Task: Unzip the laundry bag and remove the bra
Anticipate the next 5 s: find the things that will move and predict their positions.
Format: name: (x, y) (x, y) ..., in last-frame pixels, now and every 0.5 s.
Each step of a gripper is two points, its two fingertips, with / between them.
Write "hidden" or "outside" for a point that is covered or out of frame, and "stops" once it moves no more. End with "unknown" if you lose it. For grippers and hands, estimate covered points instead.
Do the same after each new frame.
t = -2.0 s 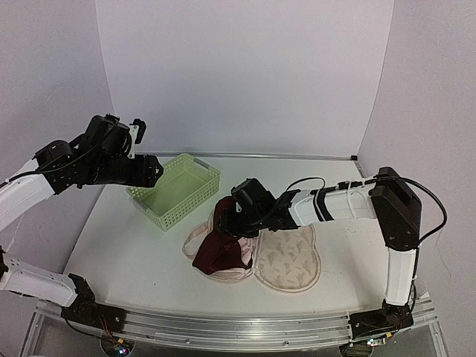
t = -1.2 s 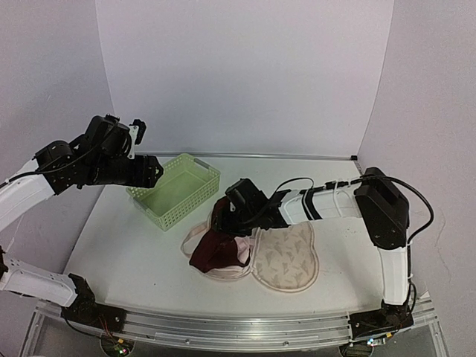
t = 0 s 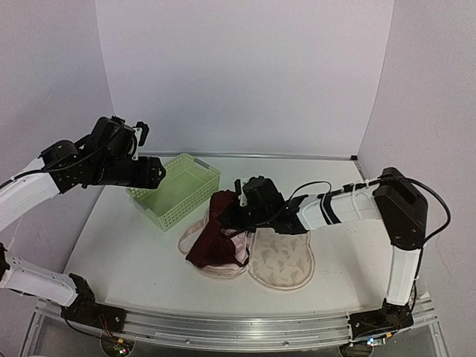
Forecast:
dark red bra: (216, 234) (216, 228) (226, 216) (231, 208) (229, 205) (224, 188) (212, 168) (199, 152) (195, 146) (182, 157) (175, 175)
green plastic basket: (175, 190) (175, 190) (175, 190) (175, 190) (175, 190) (175, 190) (175, 190) (175, 190) (177, 197) (177, 201) (177, 202)
robot's left gripper: (141, 172)/(164, 174) (143, 175)/(168, 177) (138, 174)/(163, 172) (143, 176)/(167, 170) (153, 192)/(171, 181) (130, 191)/(145, 176) (132, 205)/(145, 191) (139, 212)/(146, 204) (142, 211)/(144, 208) (139, 216)/(141, 214) (138, 216)/(141, 213)
robot's right gripper: (220, 219)/(220, 219) (220, 204)/(220, 205) (227, 171)/(227, 171) (233, 163)/(233, 163) (232, 163)/(233, 163) (231, 131)/(231, 131) (209, 114)/(209, 114) (197, 94)/(197, 94) (190, 92)/(190, 92) (177, 110)/(177, 110) (169, 137)/(169, 137)

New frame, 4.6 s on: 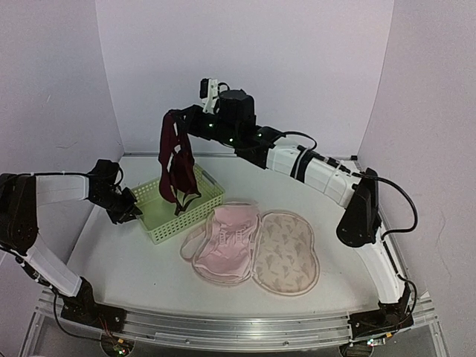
dark red bra: (177, 161) (174, 180) (171, 196) (171, 195) (174, 195) stops
pink bra: (228, 243) (228, 243) (228, 243) (228, 244) (230, 246) (230, 246) (230, 246) (230, 246) (230, 246) (230, 247) (229, 233)
robot's right gripper: (174, 117)/(174, 117) (170, 144)/(170, 144) (172, 187)/(172, 188) (166, 190)/(175, 196) (175, 186)/(186, 192) (202, 191)/(217, 194) (250, 237)/(267, 236) (241, 241)/(259, 242) (237, 240)/(251, 243) (241, 241)/(242, 241) (239, 215)/(240, 216)

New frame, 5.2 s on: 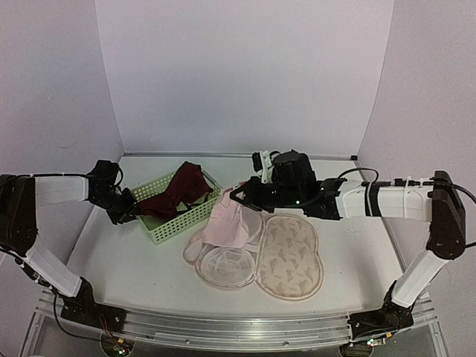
dark red bra: (177, 193) (177, 193) (177, 193) (177, 193) (177, 193) (178, 193) (178, 192) (172, 186) (164, 179) (163, 174) (167, 173)
pink bra: (227, 220) (200, 183) (177, 175) (164, 192) (164, 206) (164, 208) (168, 206) (167, 198) (163, 187) (163, 181) (166, 181)
green plastic basket: (177, 202) (177, 202) (177, 202) (177, 202) (177, 203) (178, 203) (178, 203) (170, 198) (162, 191) (161, 186) (165, 185)
robot's left gripper: (139, 216)/(141, 213) (139, 215)/(141, 213) (139, 214)/(141, 212) (140, 214)/(142, 212) (140, 215)/(142, 212) (140, 216)/(142, 213) (140, 216)/(142, 213) (133, 208)/(135, 206) (127, 202)/(128, 199) (132, 198)/(134, 195) (131, 200)/(138, 190)
robot's right gripper: (232, 195)/(232, 195) (210, 139)/(210, 139) (185, 149)/(186, 149) (174, 170)/(175, 171) (176, 189)/(177, 189) (175, 191)/(180, 195) (181, 195)/(192, 202) (201, 192)/(213, 199) (250, 199)/(266, 202) (299, 237)/(319, 238) (315, 260)/(336, 262)

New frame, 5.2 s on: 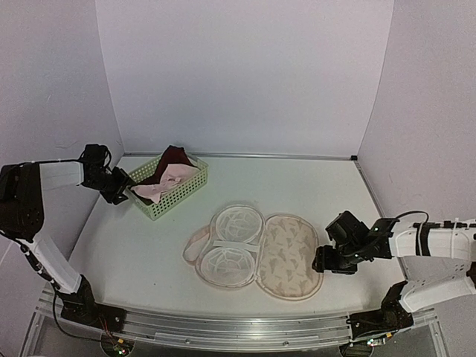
floral clamshell laundry bag: (257, 252) (257, 252) (257, 252) (258, 249) (255, 238) (241, 239) (234, 241) stops
robot's left gripper: (127, 197)/(136, 184) (120, 192)/(130, 179) (119, 192)/(129, 180) (119, 193)/(129, 180) (119, 192)/(129, 180) (117, 192)/(128, 180) (117, 193)/(128, 182) (118, 197)/(129, 185) (118, 196)/(129, 185) (112, 195)/(131, 178) (105, 172)/(126, 158)
robot's right gripper: (313, 265)/(333, 267) (311, 259)/(325, 260) (315, 257)/(318, 257) (315, 246)/(315, 246) (296, 206)/(296, 206) (261, 208)/(261, 208) (233, 213)/(233, 213) (218, 230)/(220, 230) (202, 219)/(217, 220) (212, 196)/(241, 193) (269, 182)/(299, 179)

